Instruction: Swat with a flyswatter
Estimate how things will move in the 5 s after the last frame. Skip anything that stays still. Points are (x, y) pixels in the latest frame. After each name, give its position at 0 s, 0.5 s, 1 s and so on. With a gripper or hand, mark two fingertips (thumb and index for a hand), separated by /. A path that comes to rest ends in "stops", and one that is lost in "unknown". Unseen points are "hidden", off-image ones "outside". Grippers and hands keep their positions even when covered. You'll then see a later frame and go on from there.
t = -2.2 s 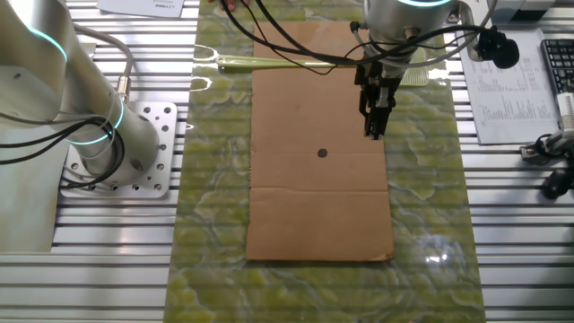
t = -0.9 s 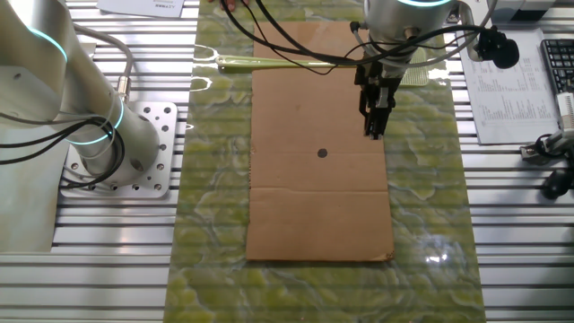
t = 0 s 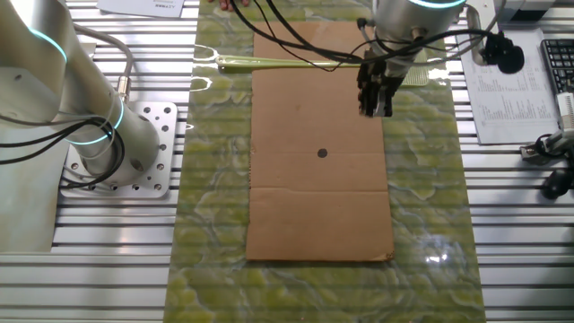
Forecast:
light green flyswatter: (326, 65) (326, 65) (326, 65) (326, 65) (326, 65) (326, 65) (326, 65) (326, 65) (327, 64) (328, 70) (330, 88)
human hand: (246, 4)/(231, 10) (246, 4)/(231, 10) (246, 4)/(231, 10) (246, 4)/(231, 10) (246, 4)/(231, 10) (246, 4)/(231, 10) (246, 4)/(231, 10) (246, 17)/(228, 25) (250, 38)/(235, 54) (257, 47)/(251, 68) (260, 63)/(251, 82)
gripper: (363, 105)/(364, 113) (362, 95)/(362, 95) (360, 92)/(360, 92) (358, 91)/(358, 91) (344, 65)/(344, 65) (336, 52)/(336, 52) (335, 53)/(335, 53) (333, 59)/(333, 59) (317, 52)/(317, 56) (312, 42)/(312, 49) (315, 49)/(316, 56)

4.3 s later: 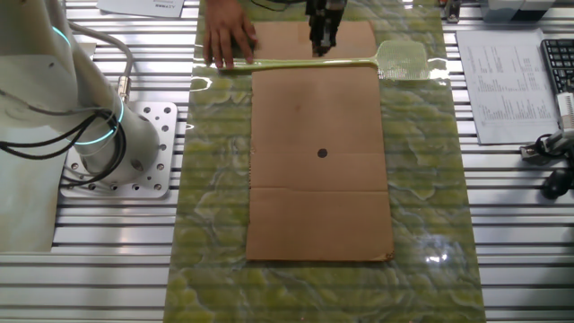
light green flyswatter: (327, 63) (329, 81) (331, 99) (332, 112) (333, 118) (332, 97) (329, 86) (328, 84) (327, 96) stops
human hand: (257, 41)/(250, 63) (259, 57)/(251, 77) (261, 72)/(252, 91) (257, 80)/(244, 92) (254, 83)/(238, 89) (255, 67)/(240, 74) (254, 57)/(238, 66) (252, 53)/(237, 61) (254, 62)/(236, 68) stops
gripper: (314, 48)/(314, 55) (313, 42)/(313, 49) (320, 55)/(320, 62) (327, 76)/(327, 83) (308, 70)/(309, 77) (313, 72)/(314, 79) (312, 71)/(312, 81) (305, 57)/(302, 71) (298, 57)/(295, 70) (293, 76)/(291, 89) (293, 76)/(290, 86)

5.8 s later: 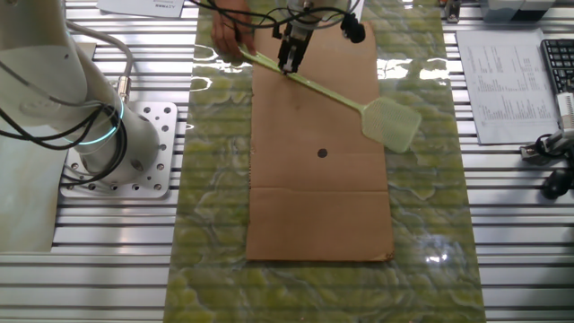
light green flyswatter: (325, 92) (327, 90) (329, 88) (330, 81) (331, 68) (335, 47) (343, 37) (346, 41) (341, 42) (336, 47) (328, 67)
human hand: (253, 53)/(237, 61) (253, 56)/(238, 64) (254, 58)/(239, 67) (238, 47)/(222, 60) (229, 39)/(213, 56) outside outside outside outside outside outside
gripper: (287, 69)/(285, 79) (293, 69)/(292, 73) (290, 65)/(287, 78) (288, 76)/(287, 80) (291, 68)/(291, 72) (292, 52)/(293, 56) (304, 50)/(306, 53) (310, 64)/(313, 67) (313, 72)/(317, 75) (313, 73)/(318, 76) (311, 98)/(316, 100)

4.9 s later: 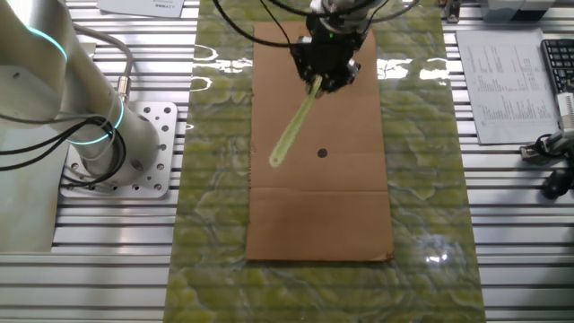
light green flyswatter: (330, 61) (321, 92) (321, 98) (326, 80) (324, 90) (319, 108) (317, 122) (316, 125) (299, 147) (299, 166) (302, 172)
gripper: (311, 92)/(316, 94) (309, 124)/(314, 125) (309, 126)/(314, 127) (310, 105)/(315, 107) (309, 126)/(314, 128) (307, 154)/(313, 155) (308, 154)/(313, 155) (304, 153)/(309, 154) (297, 176)/(303, 176) (303, 206)/(309, 205) (302, 205)/(308, 205)

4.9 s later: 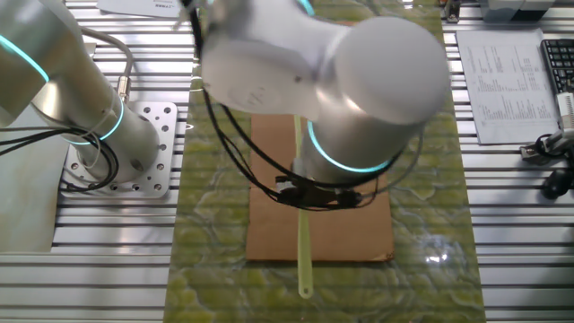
light green flyswatter: (300, 169) (309, 184) (320, 216) (321, 229) (323, 229) (327, 232) (331, 231) (327, 233) (319, 237) (314, 235) (311, 236)
gripper: (300, 203)/(306, 203) (307, 219)/(313, 219) (320, 248)/(326, 247) (321, 267)/(327, 266) (319, 270)/(325, 270) (316, 273)/(322, 274) (317, 270)/(322, 272) (313, 270)/(318, 272) (307, 281)/(313, 283) (302, 284)/(308, 285) (301, 282)/(307, 283)

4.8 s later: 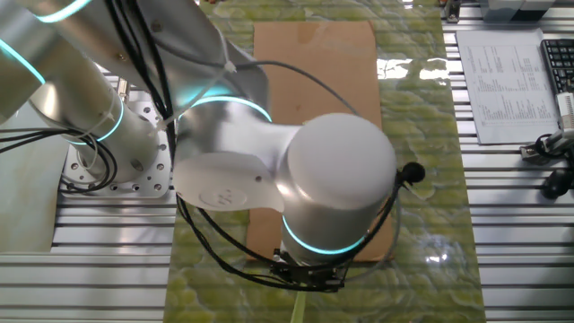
light green flyswatter: (311, 235) (309, 238) (303, 244) (308, 256) (314, 258) (321, 249) (323, 225) (324, 231) stops
gripper: (301, 283)/(307, 284) (302, 281)/(307, 282) (292, 287)/(297, 287) (284, 304)/(289, 304) (302, 301)/(308, 301) (309, 298)/(314, 298) (310, 291)/(316, 292) (318, 289)/(324, 290) (324, 289)/(330, 290) stops

